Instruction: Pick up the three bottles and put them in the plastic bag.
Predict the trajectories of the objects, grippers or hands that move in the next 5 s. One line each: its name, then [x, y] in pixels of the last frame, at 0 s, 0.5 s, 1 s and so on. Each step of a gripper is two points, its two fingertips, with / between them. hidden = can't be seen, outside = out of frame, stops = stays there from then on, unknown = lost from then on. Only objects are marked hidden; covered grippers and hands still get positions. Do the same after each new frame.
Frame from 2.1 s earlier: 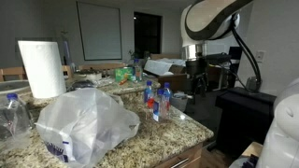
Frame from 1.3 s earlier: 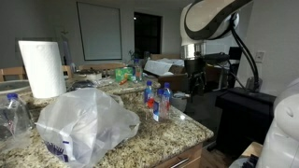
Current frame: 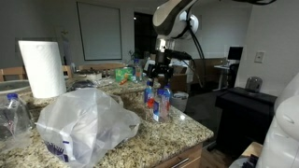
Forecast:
clear water bottle with blue cap: [160, 106] [160, 106] [160, 106] [160, 106] [160, 106] [160, 106] [152, 105] [141, 105] [129, 104] [126, 97] [116, 97]
translucent white plastic bag: [85, 126] [85, 126] [85, 126] [85, 126] [85, 126] [85, 126] [85, 126] [85, 126] [85, 126] [84, 126] [76, 126]
gripper: [165, 86]/[152, 86] [167, 83]/[153, 84] [171, 83]/[157, 86] [169, 86]/[154, 89] [169, 92]/[156, 95] [165, 93]/[158, 94] [164, 94]/[158, 95] [156, 88]/[151, 88] [139, 94]/[135, 92] [135, 88]/[131, 86] [129, 86]/[126, 83]

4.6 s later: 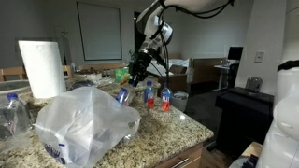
clear water bottle with blue cap: [125, 96] [114, 97] [102, 105] [93, 117] [90, 122] [92, 124] [95, 127] stops
translucent white plastic bag: [84, 126] [74, 126] [69, 126] [69, 127] stops
gripper: [134, 87]/[130, 84] [127, 86]/[123, 83] [116, 96]/[113, 92] [105, 114]/[103, 109] [100, 116]/[97, 110] [108, 116]/[103, 105] [111, 92]/[105, 84] [114, 66]/[106, 61] [138, 70]/[131, 71] [156, 74]/[148, 78] [162, 77]/[151, 81]

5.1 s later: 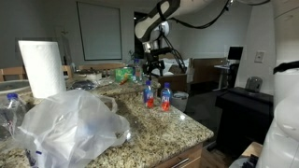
Fiji bottle with red flower label: [149, 95] [149, 95] [149, 95] [149, 95] [150, 94] [150, 94] [149, 93] [150, 90] [148, 81] [134, 84] [119, 88]
gripper: [162, 76]/[151, 80] [161, 76]/[150, 79] [158, 81]/[146, 83] [154, 84]/[144, 85] [153, 85]/[149, 85] [153, 84]/[149, 85] [152, 84]/[148, 85] [153, 82]/[150, 83] [149, 69]/[146, 70] [144, 70]/[141, 71] [125, 74]/[121, 73]

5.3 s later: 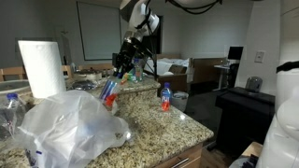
clear water bottle with blue cap: [95, 127] [95, 127] [95, 127] [90, 131] [84, 135] stops
Fiji bottle with red flower label: [111, 90] [113, 94] [114, 97] [94, 109] [73, 121] [71, 129] [71, 136] stops
translucent white plastic bag: [71, 129] [71, 129] [71, 129] [64, 128] [58, 127] [58, 128] [66, 129] [69, 129] stops
gripper: [120, 79]/[115, 77] [123, 83]/[119, 82] [123, 86]/[119, 84] [98, 91]/[94, 89] [85, 107]/[79, 105] [86, 115]/[76, 112] [105, 91]/[91, 86] [131, 63]/[122, 58] [154, 55]/[147, 57] [168, 64]/[158, 69] [184, 76]/[171, 80]

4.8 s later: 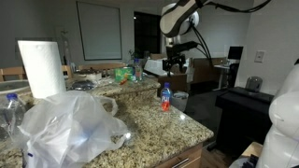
Fiji bottle with red flower label: [166, 97] [166, 97] [166, 97] [166, 97] [166, 97] [166, 97] [166, 97] [166, 97] [166, 97] [163, 87] [159, 76]
gripper: [180, 72]/[169, 76] [180, 80]/[166, 81] [171, 82]/[158, 79] [170, 85]/[156, 82] [167, 86]/[159, 85] [174, 84]/[164, 84] [175, 82]/[162, 83] [174, 84]/[161, 85] [171, 86]/[165, 86] [169, 86]/[164, 86] [167, 66]/[162, 65]

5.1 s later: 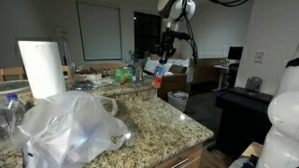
clear water bottle with blue cap: [83, 136] [83, 136] [83, 136] [81, 138] [73, 146] [65, 152] [60, 155] stops
Fiji bottle with red flower label: [71, 136] [71, 136] [71, 136] [70, 138] [63, 143] [56, 146] [52, 150] stops
Fiji bottle with red flower label: [159, 74] [133, 83] [111, 101] [100, 110] [90, 120] [83, 125] [77, 130] [77, 134] [81, 139] stops
translucent white plastic bag: [70, 129] [70, 129] [68, 129] [66, 128] [62, 130] [59, 131] [56, 133] [56, 134] stops
gripper: [165, 64]/[161, 63] [143, 72]/[138, 70] [124, 89]/[119, 86] [115, 97]/[110, 93] [107, 109]/[101, 105] [100, 111]/[95, 108] [93, 114]/[86, 111] [101, 113]/[87, 109] [103, 93]/[88, 91] [124, 74]/[114, 74] [158, 65]/[149, 67]

